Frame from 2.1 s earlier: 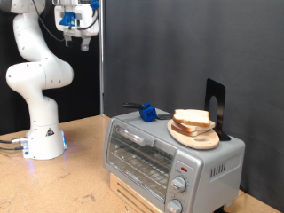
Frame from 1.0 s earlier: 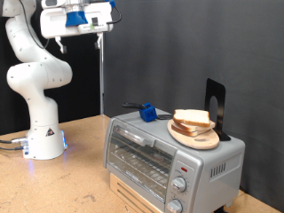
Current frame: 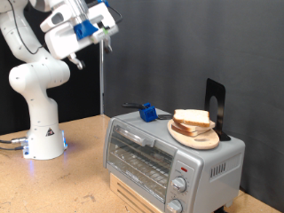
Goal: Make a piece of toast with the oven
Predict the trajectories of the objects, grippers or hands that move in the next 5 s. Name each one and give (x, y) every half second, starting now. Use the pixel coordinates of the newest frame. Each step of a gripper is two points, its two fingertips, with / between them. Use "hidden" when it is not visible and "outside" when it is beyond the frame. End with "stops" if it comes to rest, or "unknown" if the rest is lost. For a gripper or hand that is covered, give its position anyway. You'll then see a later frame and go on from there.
glass oven door with gray handle: (138, 161) (138, 161) (138, 161) (138, 161) (138, 161) (138, 161) (138, 161) (132, 168) (127, 175) (121, 183) (115, 193)
gripper: (84, 67)/(107, 54) (91, 69)/(111, 53) (98, 88)/(120, 73) (104, 110)/(128, 96) (107, 112)/(129, 96) (105, 127)/(127, 113) (102, 136)/(124, 122) (92, 142)/(116, 130) (69, 153)/(97, 143) (50, 171)/(80, 163) (42, 193)/(73, 188)

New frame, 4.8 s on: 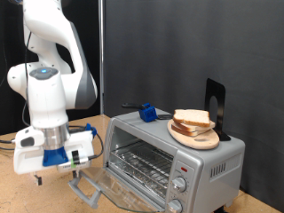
glass oven door with gray handle: (117, 190) (112, 199) (111, 199) (110, 201) stops
gripper: (43, 184)/(74, 177) (41, 206)/(72, 200) (41, 206)/(71, 198) (31, 198)/(61, 193) (27, 192)/(57, 186) (60, 175)/(84, 157) (75, 147)/(95, 125) (77, 128)/(99, 108) (106, 110)/(120, 88) (123, 88)/(127, 76) (135, 76)/(132, 65)

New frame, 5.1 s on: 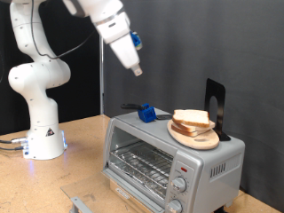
gripper: (139, 72)/(135, 61) (139, 67)/(131, 60) (141, 63)/(132, 56) (146, 73)/(135, 69) (144, 89)/(135, 82) (145, 104)/(137, 97) (147, 114)/(139, 107) (150, 117)/(141, 109) (150, 119)/(141, 110) (149, 117)/(142, 111) (148, 117)/(142, 111)

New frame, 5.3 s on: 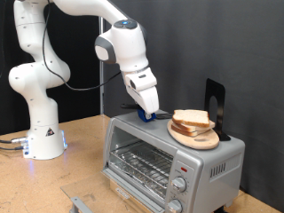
gripper: (148, 117)/(142, 111) (149, 120)/(141, 111) (151, 119)/(142, 109) (152, 117)/(143, 107) (153, 117)/(143, 107) (153, 114)/(146, 109) (154, 114)/(147, 109) (154, 115)/(147, 110) (155, 117)/(145, 109) stops

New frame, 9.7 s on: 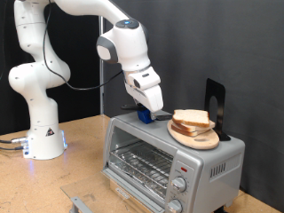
spatula with blue grip block: (148, 114) (148, 114) (148, 114) (148, 114) (148, 114) (147, 113) (147, 111) (148, 109) (147, 99) (142, 90) (124, 87)
gripper: (152, 117)/(141, 108) (151, 118)/(140, 110) (150, 118)/(140, 109) (150, 118)/(140, 110) (150, 119)/(139, 111) (150, 118)/(139, 110) (147, 117)/(141, 112) (148, 113)/(143, 108) (140, 95)/(136, 90) (142, 92)/(139, 88) (116, 92)/(117, 85)

